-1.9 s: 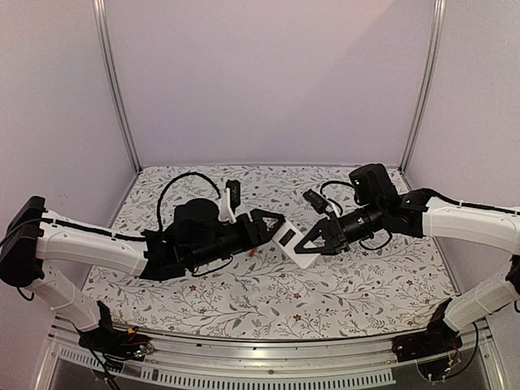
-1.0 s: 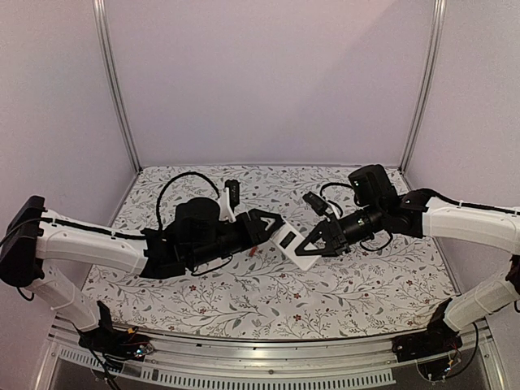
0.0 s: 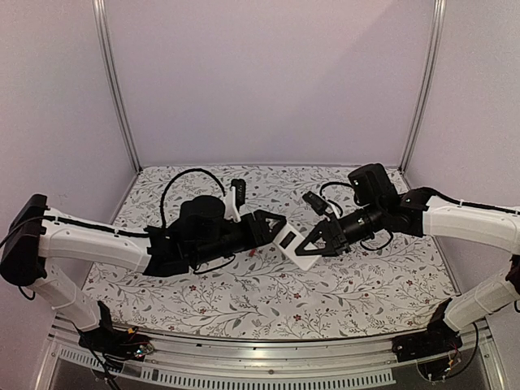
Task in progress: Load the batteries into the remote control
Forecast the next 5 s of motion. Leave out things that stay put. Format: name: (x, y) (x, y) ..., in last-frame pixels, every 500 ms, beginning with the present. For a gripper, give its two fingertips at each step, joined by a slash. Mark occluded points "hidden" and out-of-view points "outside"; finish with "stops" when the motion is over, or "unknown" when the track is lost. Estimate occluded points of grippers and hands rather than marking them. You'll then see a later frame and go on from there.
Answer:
white remote control: (294, 245) (295, 244) (297, 244) (300, 246) (303, 249) (304, 251) (305, 255) (305, 260) (306, 265) (307, 268) (307, 272)
purple battery: hidden hidden (276, 227) (278, 229) (280, 232) (281, 234) (281, 238) (282, 245) (283, 251) hidden hidden
robot's left gripper: (270, 224)/(284, 219) (270, 223)/(279, 218) (259, 219)/(274, 215) (255, 206)/(272, 215) (264, 230)/(276, 239) (270, 233)/(278, 239) (265, 230)/(279, 243) (248, 204)/(269, 233) (260, 223)/(270, 268) (277, 243)/(276, 290) (282, 247)/(277, 294)
robot's right gripper: (297, 252)/(299, 253) (298, 253)/(299, 254) (300, 252)/(301, 253) (307, 256)/(308, 257) (311, 262)/(312, 262) (311, 263)/(312, 263) (311, 264)/(312, 264) (312, 269)/(314, 268) (314, 275)/(316, 275) (316, 278)/(317, 278) (316, 280)/(317, 279)

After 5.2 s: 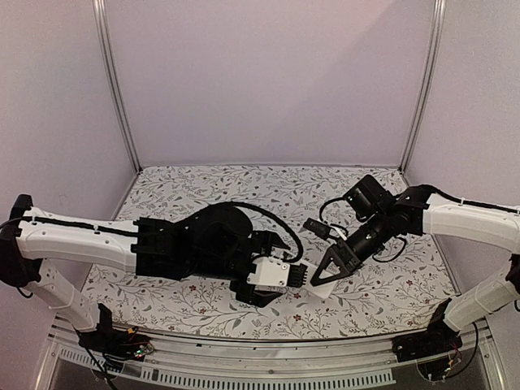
white remote control: (305, 275) (302, 279) (302, 280) (309, 257) (310, 215) (308, 205) (308, 207) (322, 215) (324, 226) (325, 234) (327, 237)
purple battery: hidden hidden hidden hidden hidden hidden (292, 227) (305, 236) (309, 248) (312, 257) (314, 260)
robot's left gripper: (288, 250)/(281, 294) (298, 255)/(288, 293) (297, 265)/(290, 289) (297, 248)/(300, 273) (294, 215)/(311, 233) (296, 209)/(315, 224) (288, 207)/(318, 229) (233, 199)/(257, 209) (238, 232)/(255, 240) (244, 240)/(258, 247) (244, 239)/(256, 244)
robot's right gripper: (314, 283)/(315, 283) (308, 286)/(309, 286) (308, 288)/(310, 288) (310, 268)/(315, 268) (316, 219)/(322, 222) (314, 202)/(317, 205) (313, 204)/(315, 205) (329, 207)/(331, 209) (329, 219)/(331, 220) (330, 227)/(331, 228) (332, 230)/(333, 231)

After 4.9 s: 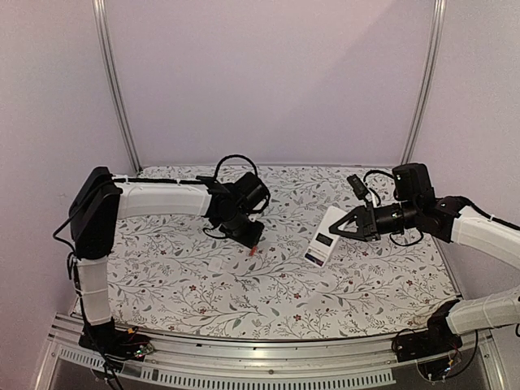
white remote control: (327, 237) (327, 238) (328, 238) (330, 239) (332, 240) (334, 241) (337, 239) (340, 238) stops
red battery: (253, 250) (252, 251) (247, 253) hidden hidden (249, 271) stops
purple battery: (314, 260) (315, 261) (316, 261) (318, 261) (320, 263) (321, 264) (324, 262) (327, 261) stops
robot's left gripper: (245, 237)/(256, 242) (247, 245)/(255, 248) (249, 251)/(251, 252) (251, 254)/(253, 253) (249, 271)/(251, 270) (242, 271)/(259, 266) (232, 222)/(264, 228) (236, 228)/(244, 260) (253, 240)/(244, 271) (254, 260)/(245, 278) (251, 267)/(249, 272)
robot's right gripper: (331, 230)/(333, 231) (332, 231)/(334, 232) (333, 230)/(335, 231) (336, 230)/(337, 231) (337, 233)/(339, 234) (338, 235)/(339, 235) (343, 231)/(344, 232) (346, 231)/(347, 232) stops

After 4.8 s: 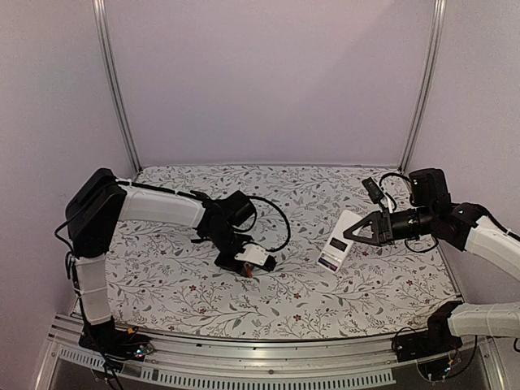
white remote control: (340, 242) (340, 242) (340, 244) (341, 246) (340, 248) (332, 250) (320, 251) stops
red battery: (249, 271) (254, 271) (257, 275) (259, 275) (263, 270) (284, 248) (308, 262) (316, 265) (315, 266) (313, 268) (311, 271)
purple battery: (327, 265) (327, 265) (328, 267) (328, 269) (328, 271) (322, 273) (310, 274) stops
robot's left gripper: (253, 265)/(246, 277) (252, 270)/(250, 273) (255, 272)/(252, 281) (259, 275)/(257, 281) (259, 272)/(258, 274) (289, 250)/(289, 253) (311, 264)/(311, 267) (320, 268)/(320, 270) (320, 267)/(319, 270) (314, 268)/(314, 270) (312, 266)/(311, 274)
robot's right gripper: (346, 234)/(347, 235) (345, 235)/(347, 236) (345, 237)/(347, 238) (346, 239)/(347, 240) (346, 241)/(347, 242) (336, 244)/(338, 245) (326, 242)/(327, 244) (323, 241)/(324, 243) stops

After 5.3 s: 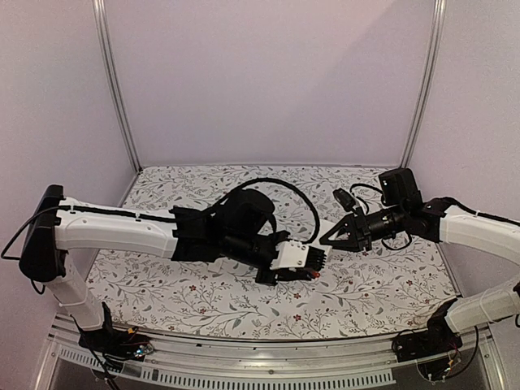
white remote control: (317, 250) (315, 251) (314, 251) (315, 248) (315, 246) (315, 245) (315, 245) (315, 245) (314, 243) (319, 240) (319, 239)
red battery: (312, 273) (309, 272) (309, 271) (310, 267) (309, 265) (308, 265) (307, 264) (306, 264) (304, 262) (310, 261) (312, 260)
purple battery: hidden (305, 275) (305, 275) (305, 271) hidden hidden hidden hidden hidden (310, 266) (309, 265)
robot's left gripper: (312, 265)/(309, 279) (311, 258)/(306, 286) (301, 217)/(308, 263) (268, 209)/(290, 232) (285, 250)/(304, 263) (299, 252)/(319, 267) (305, 254)/(322, 269) (306, 257)/(320, 269) (306, 259)/(317, 267) (308, 257)/(313, 261) (303, 251)/(313, 258)
robot's right gripper: (321, 242)/(322, 245) (320, 240)/(322, 242) (320, 243)/(321, 245) (321, 240)/(322, 242) (321, 236)/(321, 239) (321, 237)/(321, 239) (321, 236)/(321, 239) (321, 237)/(321, 239) (321, 236)/(321, 239) (324, 232)/(324, 234) (324, 229)/(325, 231)

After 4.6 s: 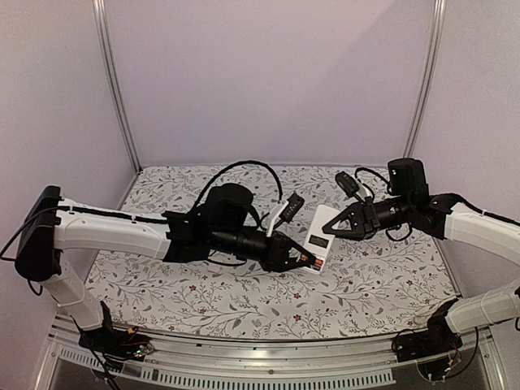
white remote control: (320, 240) (319, 239) (317, 237) (318, 240) (318, 241) (318, 241) (318, 242) (318, 240) (317, 235) (315, 231) (308, 228)
red battery: (313, 261) (311, 259) (309, 257) (310, 258) (310, 258) (310, 258) (310, 259) (309, 257) (307, 251) (305, 247) hidden
purple battery: (310, 266) (309, 264) (307, 262) (307, 262) (307, 262) (307, 263) (307, 264) (307, 262) (304, 255) (302, 251) hidden
white battery cover: (215, 265) (215, 265) (215, 265) (215, 265) (215, 265) (215, 265) (215, 266) (219, 266) (227, 262) (239, 257) (265, 251)
robot's left gripper: (309, 256)/(313, 259) (301, 249)/(311, 257) (301, 246)/(315, 256) (234, 220)/(251, 247) (211, 233)/(213, 263) (216, 247)/(214, 274) (217, 255)/(214, 278) (215, 265)/(212, 284) (214, 266)/(214, 280) (241, 243)/(247, 257) (272, 232)/(283, 245)
robot's right gripper: (325, 230)/(325, 231) (324, 229)/(324, 231) (323, 228)/(323, 230) (324, 231)/(325, 233) (324, 232)/(325, 234) (324, 233)/(325, 235) (324, 233)/(325, 235) (324, 235)/(325, 237) (324, 233)/(325, 235) (320, 222)/(321, 224) (310, 221)/(311, 223)

